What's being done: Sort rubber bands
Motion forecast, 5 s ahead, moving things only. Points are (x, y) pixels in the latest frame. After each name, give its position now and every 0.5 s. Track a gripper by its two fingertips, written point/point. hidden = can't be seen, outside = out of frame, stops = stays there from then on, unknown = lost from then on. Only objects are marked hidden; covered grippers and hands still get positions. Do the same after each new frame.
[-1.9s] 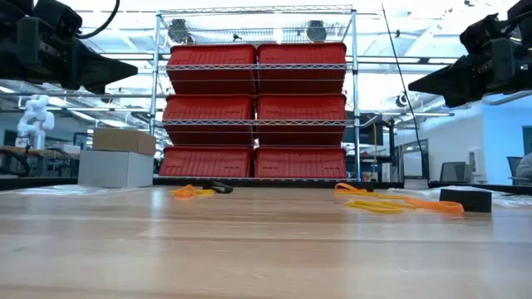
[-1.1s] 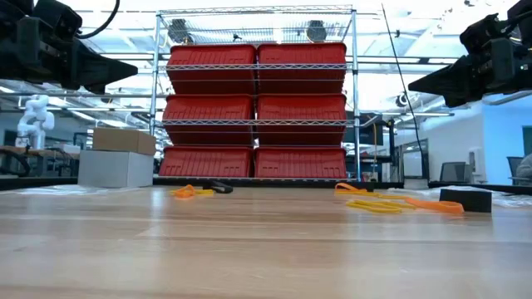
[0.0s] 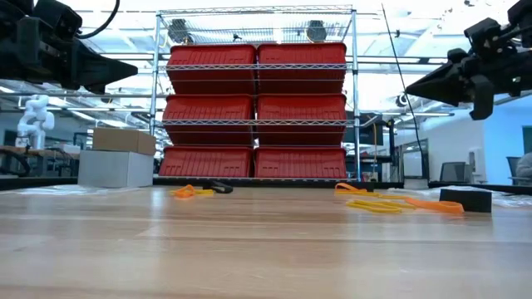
clear zip bag: (445, 194) (445, 194) (445, 194) (445, 194) (445, 194) (445, 194) (438, 192) (409, 167) (366, 140) (316, 115) (294, 102)
robot's left gripper: (137, 75)/(136, 75) (137, 75)/(136, 75) (137, 75)/(136, 75) (137, 75)/(136, 75) (137, 75)/(136, 75) (137, 75)/(136, 75) (137, 75)/(136, 75) (137, 75)/(136, 75) (137, 69)/(137, 69) (137, 43)/(137, 43) (146, 51)/(142, 45)
robot's right gripper: (405, 92)/(405, 92) (408, 48)/(408, 48) (404, 43)/(404, 43) (378, 107)/(379, 109) (392, 160)/(402, 160) (407, 188)/(417, 185) (416, 191)/(417, 191) (385, 148)/(385, 148) (367, 93)/(367, 93) (330, 69)/(330, 69) (297, 42)/(297, 42)

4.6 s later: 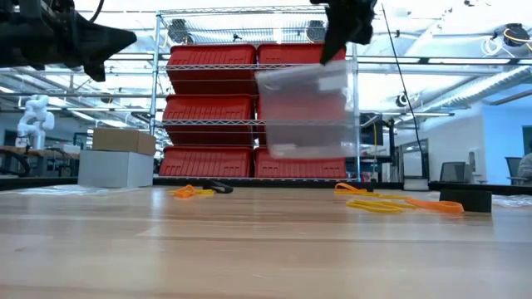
clear zip bag: (306, 110) (291, 99) (277, 89) (264, 80) (276, 84) (287, 109) (295, 182) (295, 196) (295, 196) (290, 187) (278, 100)
robot's left gripper: (137, 41)/(137, 41) (150, 54)/(145, 47) (194, 39)/(191, 31) (223, 45)/(221, 38) (217, 62)/(214, 58) (207, 71)/(203, 66) (213, 83)/(209, 77) (210, 79)/(207, 75) (207, 84)/(204, 81) (207, 84)/(204, 81) (195, 23)/(188, 16)
robot's right gripper: (321, 63)/(321, 63) (294, 39)/(294, 39) (289, 30)/(289, 30) (288, 26)/(288, 26) (288, 26)/(288, 26) (289, 27)/(289, 27) (299, 39)/(299, 39) (278, 117)/(282, 122) (276, 190)/(285, 186) (292, 197)/(293, 196) (279, 49)/(279, 49)

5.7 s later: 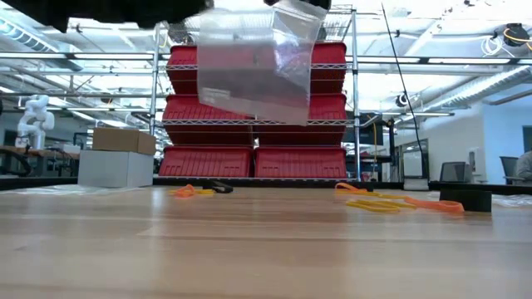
clear zip bag: (258, 62) (255, 64) (259, 76) (263, 89) (266, 100) (265, 108) (262, 112) stops
robot's left gripper: (213, 4)/(204, 3) outside (208, 1)/(208, 1) (213, 26)/(213, 26) (215, 59)/(215, 59) (217, 61)/(217, 61) (219, 65)/(219, 65) stops
robot's right gripper: outside outside outside outside/(257, 7) (224, 39)/(228, 48) (215, 46)/(218, 52) (237, 60)/(238, 61) (284, 70)/(284, 71) (315, 77)/(315, 77) (267, 21)/(271, 32) (259, 57)/(259, 57)

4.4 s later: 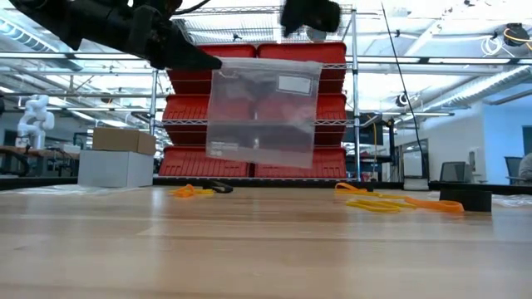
clear zip bag: (263, 111) (263, 112) (263, 113) (261, 116) (259, 117) (243, 122) (249, 123) (252, 122) (250, 122) (244, 121) (239, 120)
robot's right gripper: (280, 24)/(283, 35) (257, 54)/(258, 54) (260, 58)/(260, 58) (263, 64)/(263, 64) (265, 63)/(265, 63) (258, 73)/(258, 73) (253, 83)/(253, 83) (243, 95)/(243, 95) (240, 103)/(243, 104) (248, 82)/(253, 84) (232, 95)/(232, 95)

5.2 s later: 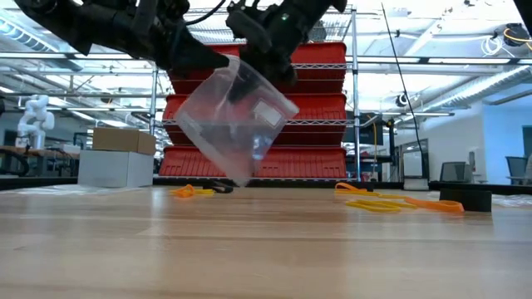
clear zip bag: (237, 120) (252, 106) (267, 92) (270, 111) (268, 121) (268, 122) (268, 123) (268, 123) (268, 123) (267, 123) (263, 125)
wide black rubber band: (360, 187) (360, 187) (360, 187) (360, 187) (360, 187) (348, 163) (332, 132) (309, 97) (262, 55) (261, 67) (269, 100)
robot's left gripper: (228, 64)/(228, 64) (229, 65)/(229, 65) (228, 70)/(228, 70) (227, 73)/(227, 73) (225, 77)/(225, 77) stops
robot's right gripper: (230, 99)/(231, 99) (222, 91)/(232, 100) (241, 54)/(250, 67) (302, 62)/(310, 68) (359, 166)/(367, 163) (363, 184)/(373, 181) (363, 181)/(364, 181) (313, 81)/(313, 81) (271, 59)/(271, 59) (272, 67)/(272, 67) (284, 78)/(285, 79)

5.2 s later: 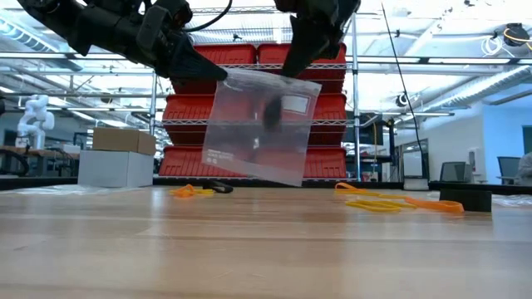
clear zip bag: (261, 125) (263, 125) (263, 125) (263, 125) (263, 125) (263, 125) (264, 124) (264, 125) (263, 126) (263, 127) (244, 125)
wide black rubber band: (273, 113) (266, 159) (266, 159) (267, 159) (267, 159) (267, 159) (267, 158) (266, 159) (264, 161) (263, 163) (245, 157)
wide black rubber band: (465, 200) (465, 200) (465, 200) (465, 200) (462, 199) (405, 113) (300, 59) (273, 64) (269, 79) (265, 95) (249, 132)
robot's left gripper: (226, 77)/(226, 77) (225, 79)/(225, 79) (225, 80)/(225, 80) (225, 80)/(225, 80) (225, 80)/(225, 80) (225, 80)/(225, 80) (226, 78)/(226, 78) (226, 79)/(226, 79) (225, 79)/(225, 79) (225, 80)/(225, 79) (215, 81)/(215, 81)
robot's right gripper: (283, 78)/(286, 81) (318, 58)/(321, 64) (422, 112)/(442, 117) (461, 195)/(495, 196) (472, 196)/(477, 195) (440, 122)/(440, 122) (299, 52)/(299, 52) (276, 65)/(276, 65) (280, 85)/(280, 85) (272, 60)/(277, 64) (294, 67)/(301, 72)

